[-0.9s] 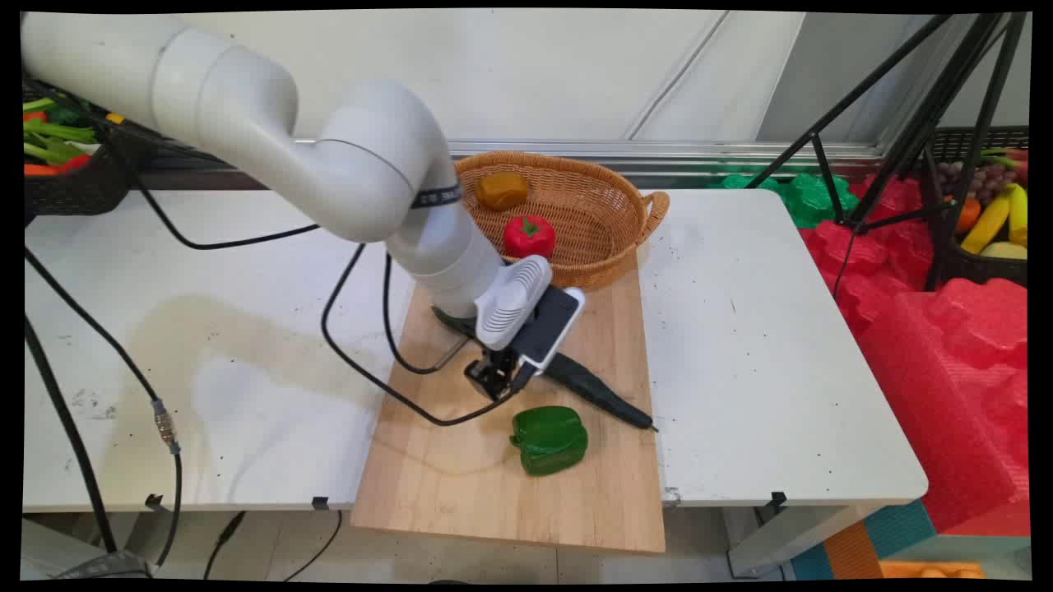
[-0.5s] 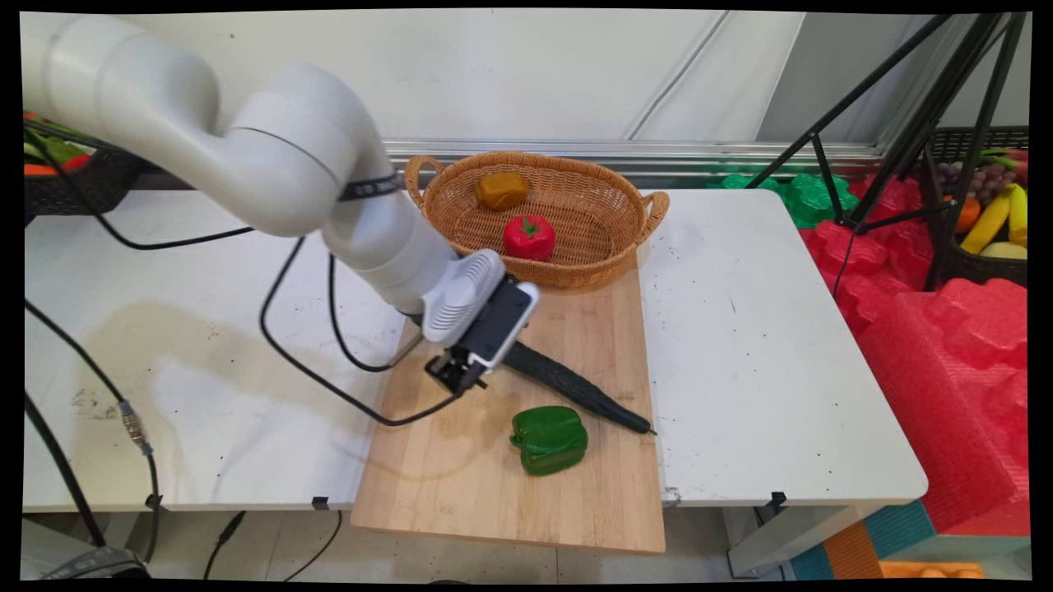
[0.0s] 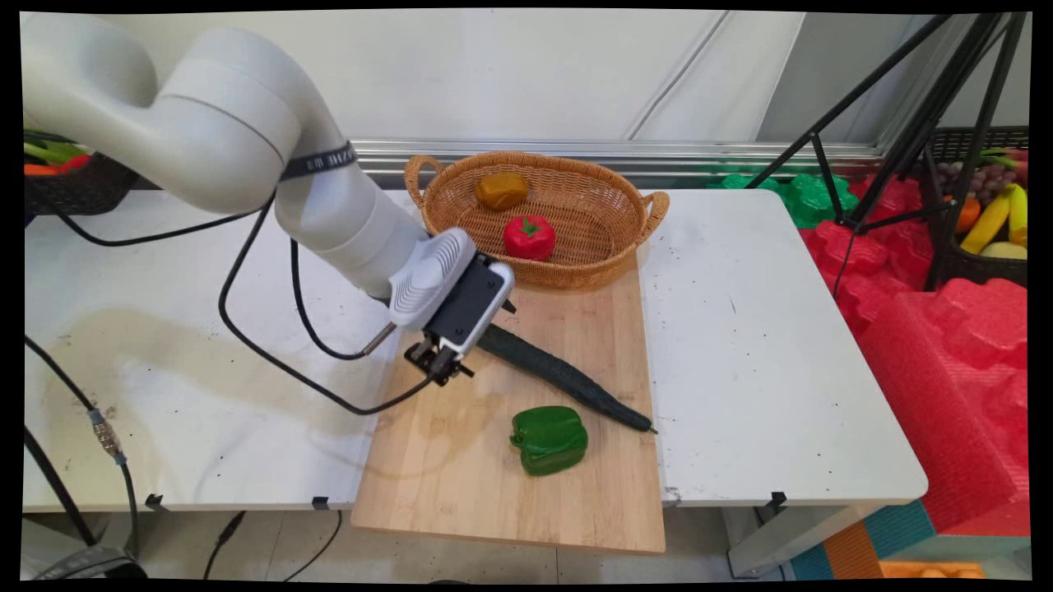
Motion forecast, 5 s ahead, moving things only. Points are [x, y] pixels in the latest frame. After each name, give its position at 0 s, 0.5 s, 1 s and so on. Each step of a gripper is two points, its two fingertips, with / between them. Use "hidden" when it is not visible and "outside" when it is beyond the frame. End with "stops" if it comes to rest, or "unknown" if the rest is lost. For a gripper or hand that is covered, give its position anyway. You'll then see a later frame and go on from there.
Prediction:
black two-finger gripper: [449, 378]/[513, 311] [421, 335]/[479, 257] [418, 294]/[461, 221] [417, 252]/[443, 186] [444, 217]/[445, 181] [477, 198]/[461, 179] [501, 190]/[483, 173] [513, 183]/[495, 168] [515, 191]/[498, 174] [510, 198]/[496, 180] [507, 183]/[494, 165]

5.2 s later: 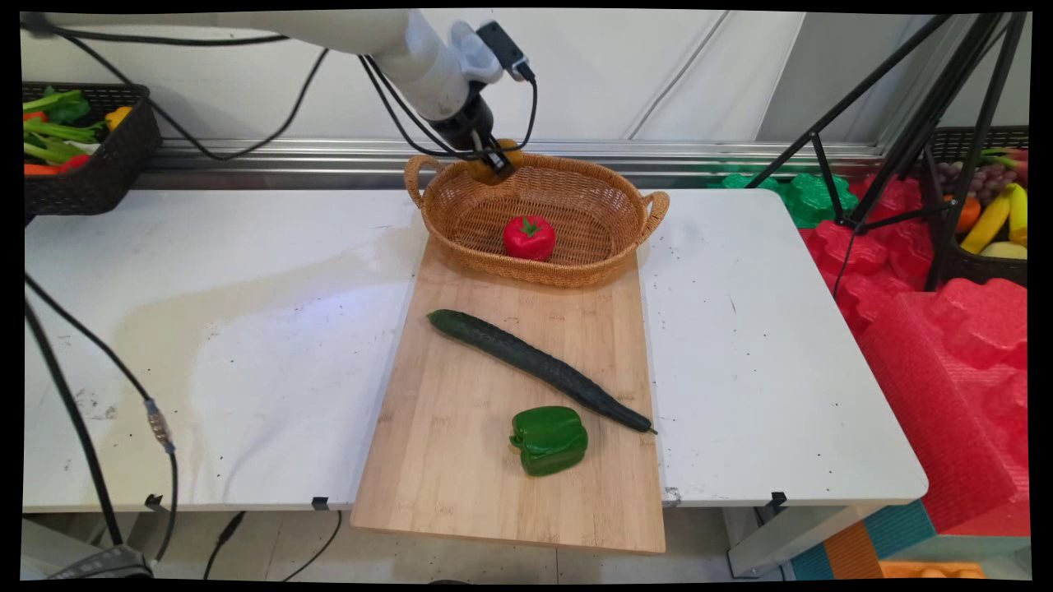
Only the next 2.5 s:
yellow bell pepper: [495, 161] [482, 180] [457, 245] [439, 316] [439, 364] [448, 388]
black two-finger gripper: [507, 173]/[494, 156] [492, 195]/[480, 175] [462, 266]/[456, 237] [442, 341]/[442, 306] [442, 391]/[442, 353] [448, 421]/[449, 372]

